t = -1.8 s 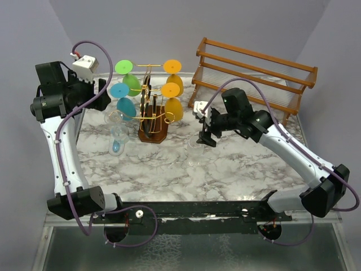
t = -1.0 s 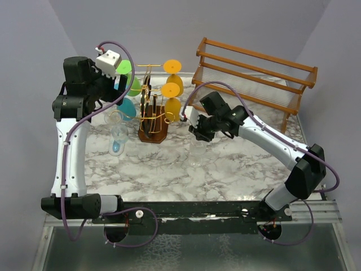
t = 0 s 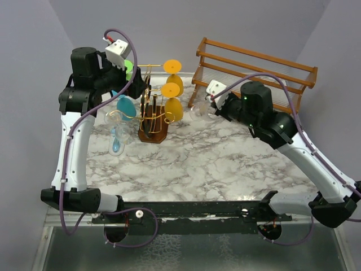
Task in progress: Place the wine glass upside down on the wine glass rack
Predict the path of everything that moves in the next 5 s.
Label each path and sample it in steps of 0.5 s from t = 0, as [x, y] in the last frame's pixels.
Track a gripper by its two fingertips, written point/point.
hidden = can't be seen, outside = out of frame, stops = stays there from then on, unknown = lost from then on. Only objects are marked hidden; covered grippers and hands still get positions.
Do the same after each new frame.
clear wine glass: [204, 111] [206, 83] [195, 85] [193, 86] [195, 86] [195, 88] [195, 92] [188, 92] [183, 118] [174, 139] [162, 141]
robot's left gripper: [128, 75]/[148, 85] [154, 75]/[166, 82] [173, 82]/[178, 84] [175, 84]/[178, 86] [175, 85]/[177, 86] [175, 88]/[176, 88] [172, 85]/[173, 85] [165, 77]/[166, 78] [173, 99]/[174, 100] [165, 113]/[165, 114] [158, 116]/[158, 117]
robot's right gripper: [214, 102]/[215, 101] [222, 72]/[224, 70] [209, 75]/[210, 74] [208, 77]/[209, 76] [211, 77]/[212, 76] [210, 79]/[211, 77] [209, 89]/[220, 75] [230, 86]/[248, 67] [226, 92]/[244, 75] [216, 115]/[231, 98] [217, 122]/[231, 105]

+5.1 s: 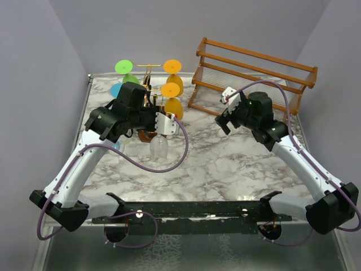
clear wine glass: [159, 141] [160, 139] [163, 137] [167, 136] [170, 139] [171, 141] [170, 142] [168, 142] [166, 141] [168, 135] [169, 130]
robot's left gripper: [158, 117]/[158, 118] [159, 115]/[159, 116] [164, 113]/[164, 114] [167, 112]/[167, 113] [170, 113]/[170, 114] [172, 116]/[171, 117] [171, 117]/[171, 118] [170, 118]/[169, 119] [167, 118]/[167, 119] [166, 121]/[165, 124] [165, 121]/[164, 127]

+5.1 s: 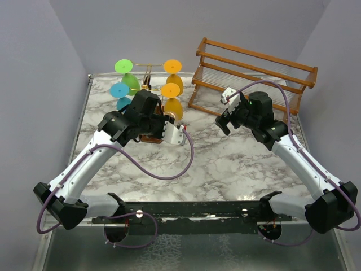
robot's left gripper: [165, 121]/[164, 128] [160, 115]/[161, 124] [117, 77]/[139, 93] [97, 78]/[124, 85] [93, 89]/[120, 93] [93, 95]/[120, 98] [93, 92]/[119, 96] [97, 87]/[125, 94] [95, 88]/[122, 94] stops
robot's right gripper: [216, 123]/[230, 105] [217, 123]/[231, 106] [221, 111]/[238, 96] [228, 101]/[249, 89] [236, 98]/[260, 88] [250, 96]/[276, 87] [251, 99]/[276, 89] [252, 100]/[277, 90] [252, 103]/[277, 93] stops

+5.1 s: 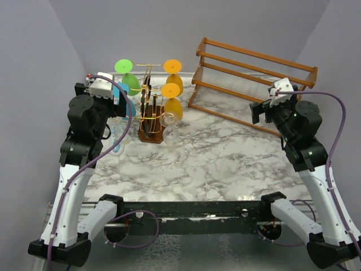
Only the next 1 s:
robot's right gripper: [251, 103]/[276, 93] [255, 100]/[281, 91] [257, 98]/[284, 90]

